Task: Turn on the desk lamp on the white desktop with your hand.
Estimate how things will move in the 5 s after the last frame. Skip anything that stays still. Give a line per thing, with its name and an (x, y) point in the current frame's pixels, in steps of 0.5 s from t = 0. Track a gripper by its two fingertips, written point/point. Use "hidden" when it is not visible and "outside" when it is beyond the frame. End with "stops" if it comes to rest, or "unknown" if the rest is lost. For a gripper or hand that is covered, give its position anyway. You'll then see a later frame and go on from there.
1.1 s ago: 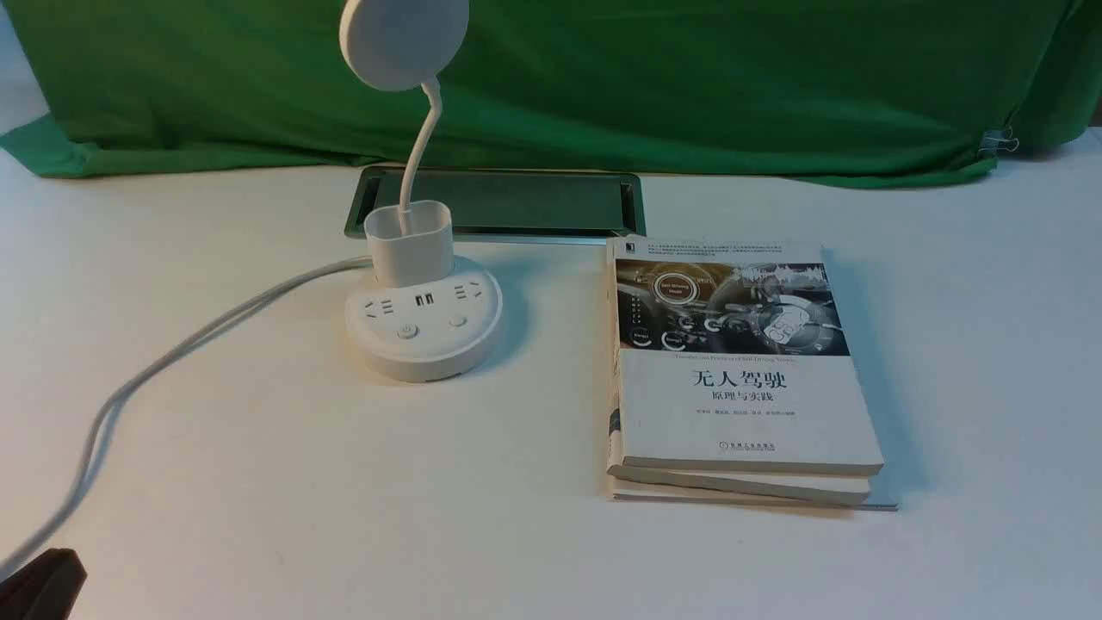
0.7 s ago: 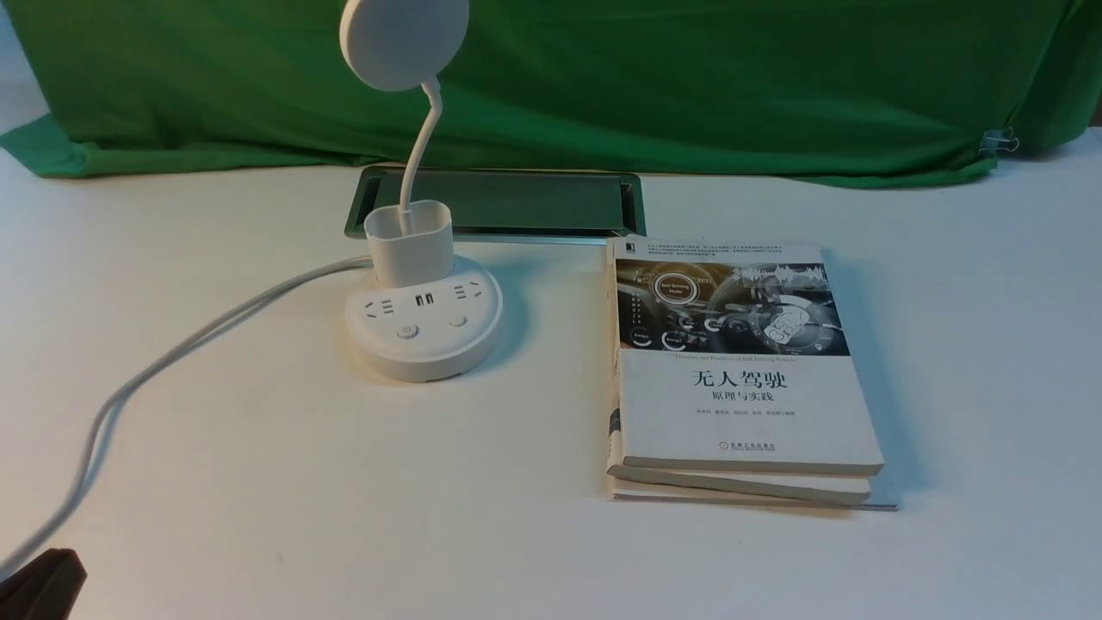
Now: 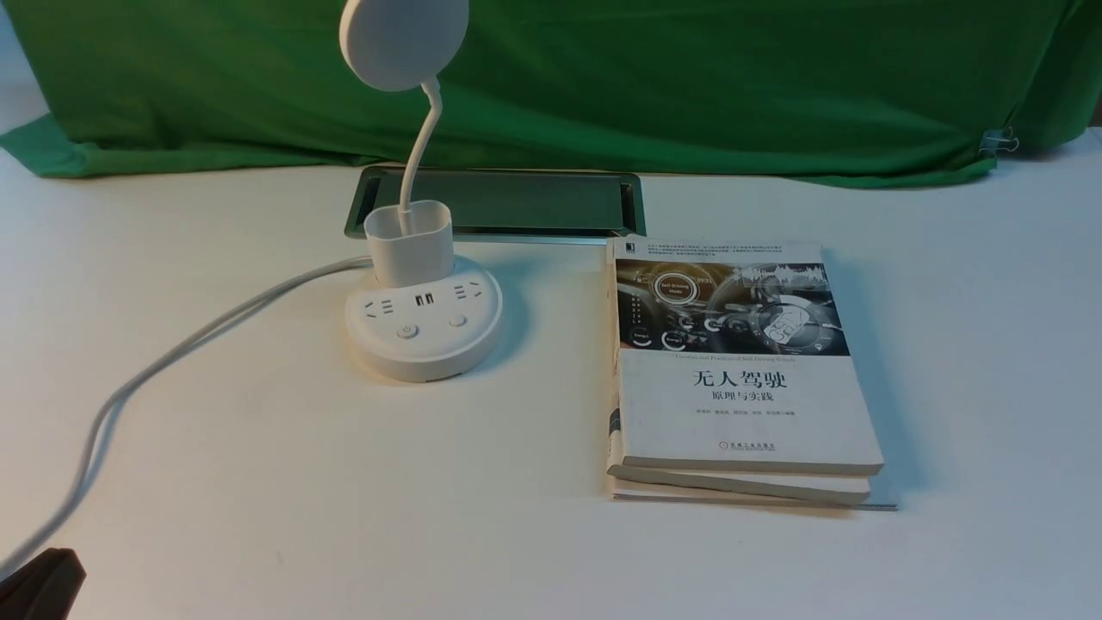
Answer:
robot's left gripper: (68, 549)/(69, 549) outside outside (98, 311)/(103, 310) (405, 446)/(408, 447) (472, 276)/(475, 277) (469, 281)/(472, 282) (471, 296)/(474, 296) (471, 293)/(475, 294) (547, 396)/(552, 398) (456, 396)/(462, 400)

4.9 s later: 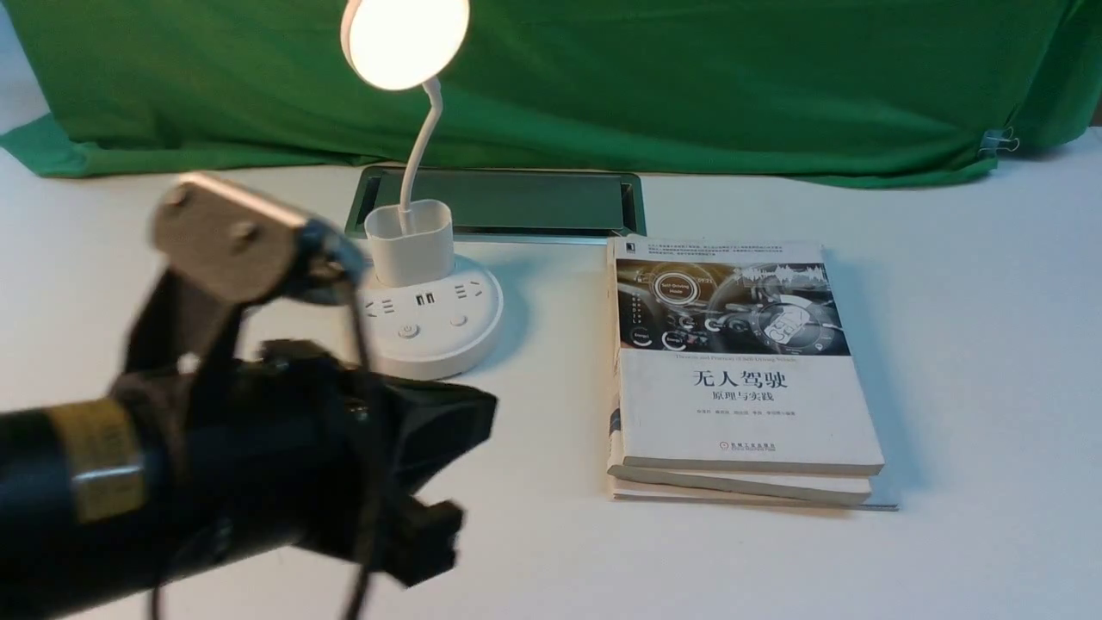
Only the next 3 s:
robot's left gripper: (498, 394)/(505, 398) (324, 545)/(330, 551) (121, 502)/(130, 508) (37, 542)/(46, 542) stops

